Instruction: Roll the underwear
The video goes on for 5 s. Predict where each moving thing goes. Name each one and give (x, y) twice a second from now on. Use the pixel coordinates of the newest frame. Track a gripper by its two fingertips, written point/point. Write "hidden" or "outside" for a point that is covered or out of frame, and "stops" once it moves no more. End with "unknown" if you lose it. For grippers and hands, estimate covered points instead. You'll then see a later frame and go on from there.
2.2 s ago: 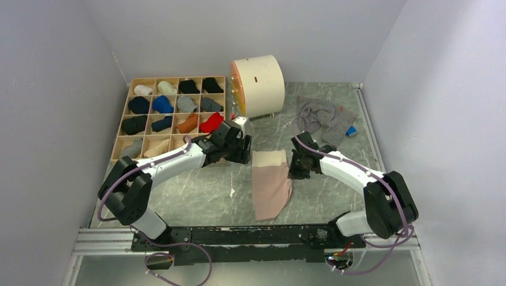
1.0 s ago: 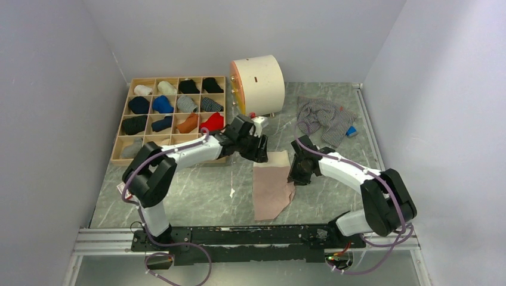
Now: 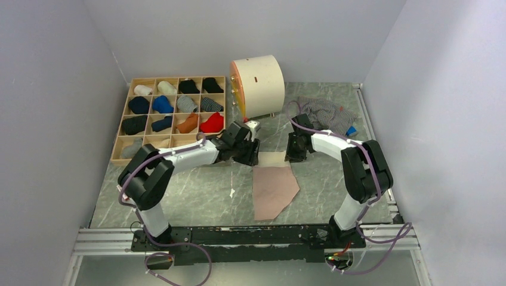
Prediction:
robot's left gripper: (248, 159)/(258, 162) (236, 155)/(246, 157) (222, 152)/(232, 152) (205, 151)/(215, 149) (199, 151)/(209, 148) (204, 153)/(214, 151) (208, 156)/(218, 155) (208, 157)/(218, 156) (209, 158)/(218, 157) (210, 159)/(219, 158) (231, 164)/(241, 163)
robot's right gripper: (286, 160)/(289, 161) (284, 159)/(284, 159) (276, 153)/(276, 153) (258, 161)/(258, 161) (245, 160)/(256, 159) (273, 162)/(290, 165) (272, 168)/(283, 169) (277, 173)/(279, 173) (271, 180)/(271, 180) (262, 182)/(263, 182) (260, 186)/(261, 186)

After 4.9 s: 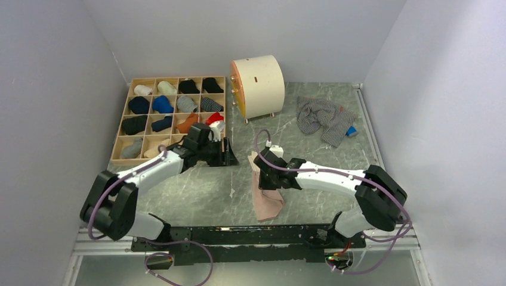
robot's left gripper: (228, 164)/(238, 163) (236, 168)/(247, 165) (246, 160)/(254, 157) (250, 156)/(252, 156) (260, 146)/(260, 146) (261, 152)/(261, 152) (258, 150)/(258, 150) (257, 150)/(257, 150) (255, 148)/(255, 148) (253, 149)/(253, 149) (248, 149)/(254, 150)
robot's right gripper: (260, 186)/(260, 186) (259, 186)/(260, 186) (259, 185)/(260, 185) (260, 185)/(261, 186) (261, 184)/(262, 184) (261, 184)/(262, 184) (258, 184)/(259, 184) (257, 184)/(258, 184) (256, 183)/(257, 183) (256, 185)/(257, 185) (249, 184)/(255, 185)

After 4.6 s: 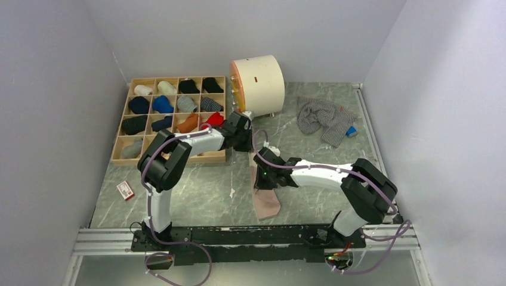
pink underwear with cream waistband: (264, 186) (265, 185) (265, 184) (266, 183) (266, 182) (267, 180) (267, 179) (268, 178) stops
robot's left gripper: (252, 150)/(253, 150) (247, 149)/(255, 149) (238, 143)/(249, 143) (239, 181)/(251, 183) (247, 185)/(257, 187) (252, 189)/(252, 190) (252, 190)/(253, 190) (244, 183)/(254, 186) (202, 170)/(217, 168) (199, 170)/(215, 169) (219, 156)/(235, 160)
robot's right gripper: (254, 187)/(257, 187) (250, 181)/(256, 181) (259, 182)/(263, 182) (269, 192)/(272, 192) (264, 198)/(267, 198) (271, 182)/(272, 182) (272, 189)/(273, 189) (268, 179)/(274, 180) (246, 195)/(254, 196) (241, 205)/(252, 205) (272, 190)/(285, 195)

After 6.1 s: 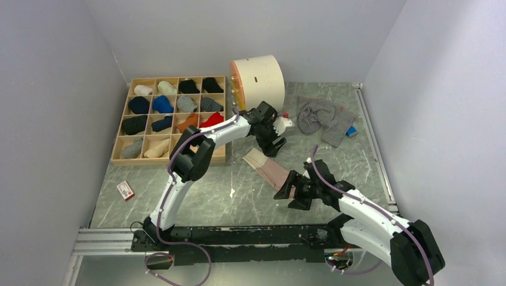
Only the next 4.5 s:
robot's left gripper: (269, 145)/(275, 157) (263, 151)/(268, 162) (260, 153)/(265, 163) (253, 151)/(261, 157) (248, 153)/(254, 164) (245, 150)/(249, 164) (249, 160)/(250, 162) (244, 183)/(244, 183) (249, 178)/(249, 178) (249, 169)/(249, 169)
robot's right gripper: (275, 197)/(288, 205) (277, 185)/(292, 196) (282, 170)/(295, 182) (279, 160)/(293, 170) (279, 160)/(293, 170) (279, 161)/(294, 170) (281, 161)/(295, 170) (280, 156)/(294, 166) (276, 153)/(290, 161) (277, 155)/(291, 163)

